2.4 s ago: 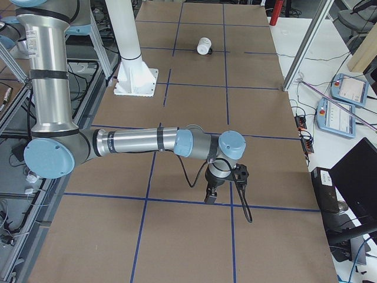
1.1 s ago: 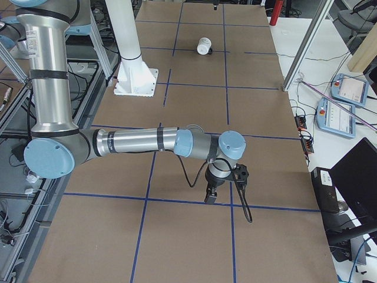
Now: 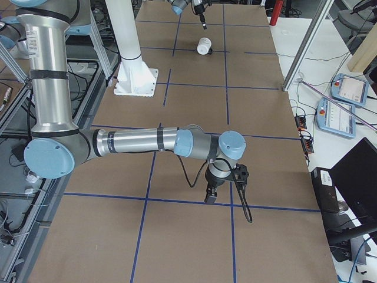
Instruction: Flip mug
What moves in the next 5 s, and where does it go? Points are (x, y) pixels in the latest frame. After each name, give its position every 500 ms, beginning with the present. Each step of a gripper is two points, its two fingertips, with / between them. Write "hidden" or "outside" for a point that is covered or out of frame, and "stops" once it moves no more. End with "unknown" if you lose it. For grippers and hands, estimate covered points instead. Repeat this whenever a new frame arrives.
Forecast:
white mug: (204, 47) (204, 47) (204, 47) (205, 47) (205, 48) (206, 49) (206, 58) (205, 69) (204, 79) stops
left gripper: (205, 29)/(206, 27) (207, 36)/(208, 35) (206, 41)/(206, 39) (204, 43)/(204, 41) (203, 45)/(204, 43) (206, 47)/(206, 45) (206, 58)/(207, 56) (206, 71)/(207, 69) (206, 80)/(207, 78) (208, 67)/(208, 65) (211, 54)/(209, 51)

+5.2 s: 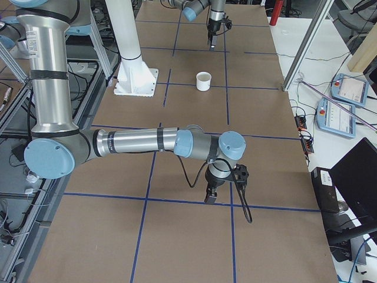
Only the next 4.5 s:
left gripper: (211, 50)/(210, 47) (213, 27)/(212, 25) (215, 6)/(215, 5) outside outside outside outside outside outside outside

